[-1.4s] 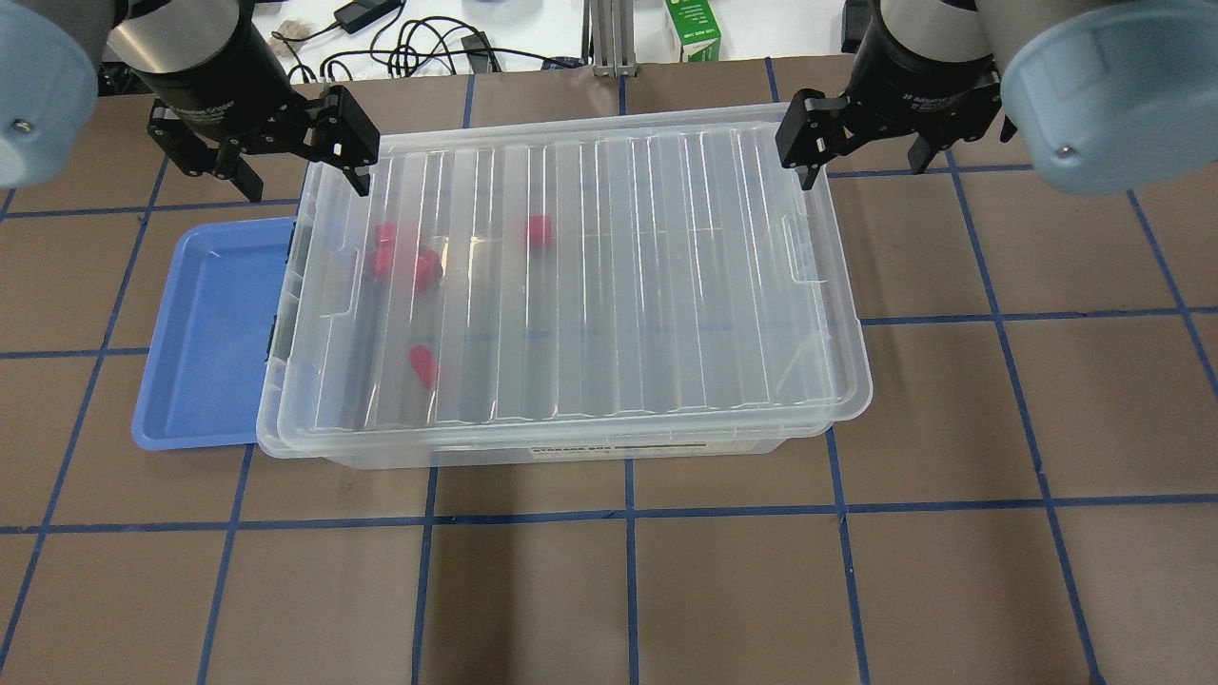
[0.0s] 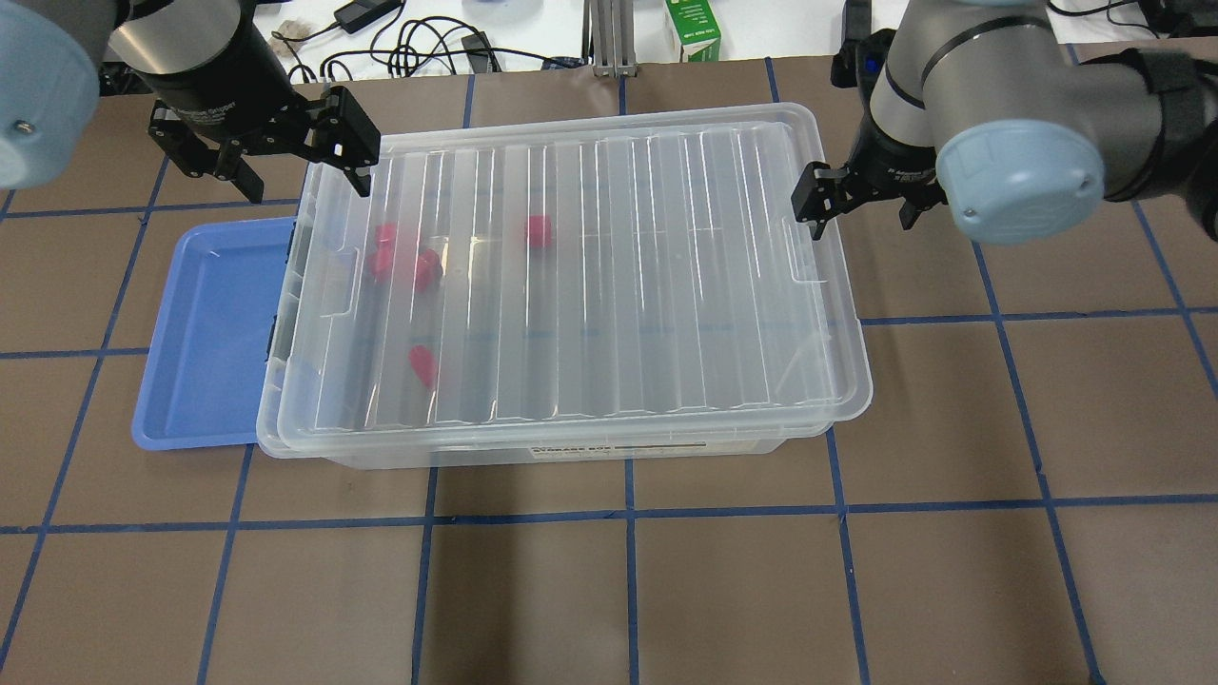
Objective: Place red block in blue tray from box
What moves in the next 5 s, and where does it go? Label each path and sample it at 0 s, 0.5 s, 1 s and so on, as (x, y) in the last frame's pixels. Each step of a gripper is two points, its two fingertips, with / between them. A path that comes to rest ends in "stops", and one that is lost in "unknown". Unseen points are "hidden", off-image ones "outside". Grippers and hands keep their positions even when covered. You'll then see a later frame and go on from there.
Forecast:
clear plastic box lid: (565, 274) (601, 272) (636, 269) (680, 266) (729, 263) (753, 263) stops
robot's left gripper: (265, 195)/(363, 188) (266, 195)/(364, 188) (266, 194)/(364, 187) (266, 194)/(364, 187) (267, 194)/(364, 187) (267, 194)/(364, 187) (267, 194)/(364, 187) (266, 195)/(364, 188) (290, 227)/(382, 220) (322, 295)/(403, 282) (351, 344)/(423, 319)
robot's right gripper: (820, 227)/(904, 218) (819, 237)/(899, 228) (876, 225)/(957, 210) (935, 221)/(1018, 205) (980, 219)/(1067, 207) (1009, 222)/(1098, 212) (1005, 204)/(1095, 194) (1016, 162)/(1118, 160) (887, 176)/(994, 180) (836, 166)/(941, 171) (834, 166)/(938, 171)

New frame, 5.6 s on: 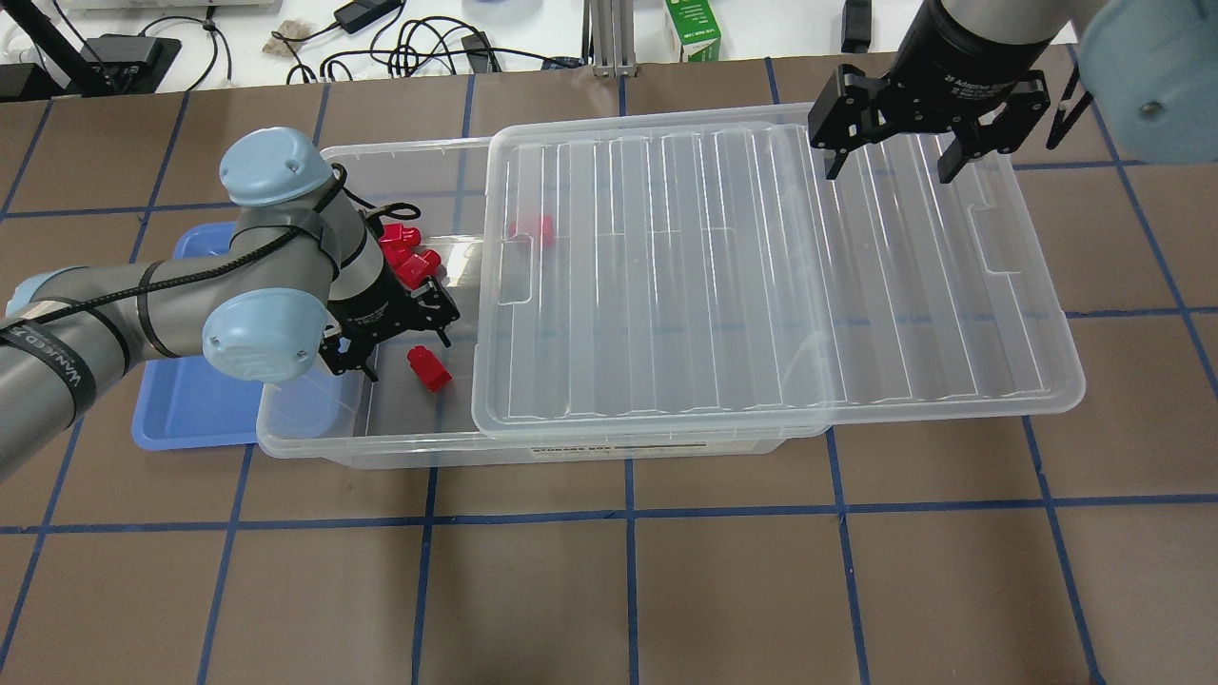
red block: (428, 367) (428, 367) (428, 367) (427, 365) (410, 335) (329, 278) (207, 258) (210, 298) (238, 329) (252, 333) (255, 333)
robot's left gripper: (378, 374)/(444, 343) (389, 386)/(453, 357) (399, 388)/(457, 362) (415, 379)/(447, 364) (409, 349)/(433, 338) (337, 267)/(367, 257) (193, 260)/(221, 255) (211, 308)/(234, 305) (235, 331)/(257, 328) (182, 296)/(243, 288) (154, 237)/(231, 227)
robot's right gripper: (835, 166)/(939, 171) (834, 167)/(938, 172) (834, 168)/(938, 172) (834, 169)/(938, 173) (834, 169)/(938, 173) (834, 169)/(938, 173) (834, 169)/(938, 173) (837, 168)/(940, 171) (995, 147)/(1094, 136) (1083, 203)/(1169, 193) (1053, 246)/(1132, 239)

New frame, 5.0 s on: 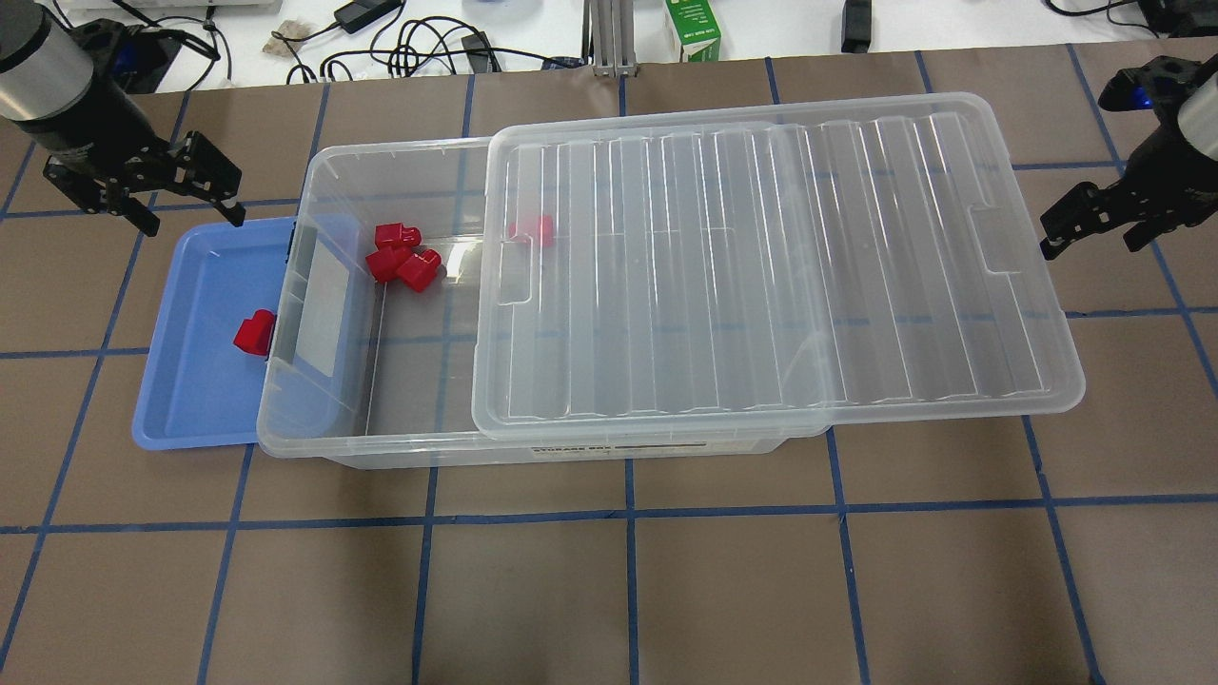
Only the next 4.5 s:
clear plastic box lid: (757, 263) (740, 263) (694, 266) (627, 271) (582, 275) (561, 277) stops
robot's left gripper: (160, 233)/(239, 224) (241, 231)/(334, 223) (260, 226)/(358, 219) (239, 222)/(341, 218) stops
robot's right gripper: (1051, 247)/(1130, 240) (1029, 252)/(1107, 249) (980, 254)/(1058, 253) (913, 255)/(993, 255) (864, 261)/(944, 259) (846, 261)/(926, 259) (856, 218)/(940, 214) (820, 175)/(919, 169) (807, 191)/(910, 184) (806, 193)/(909, 186)

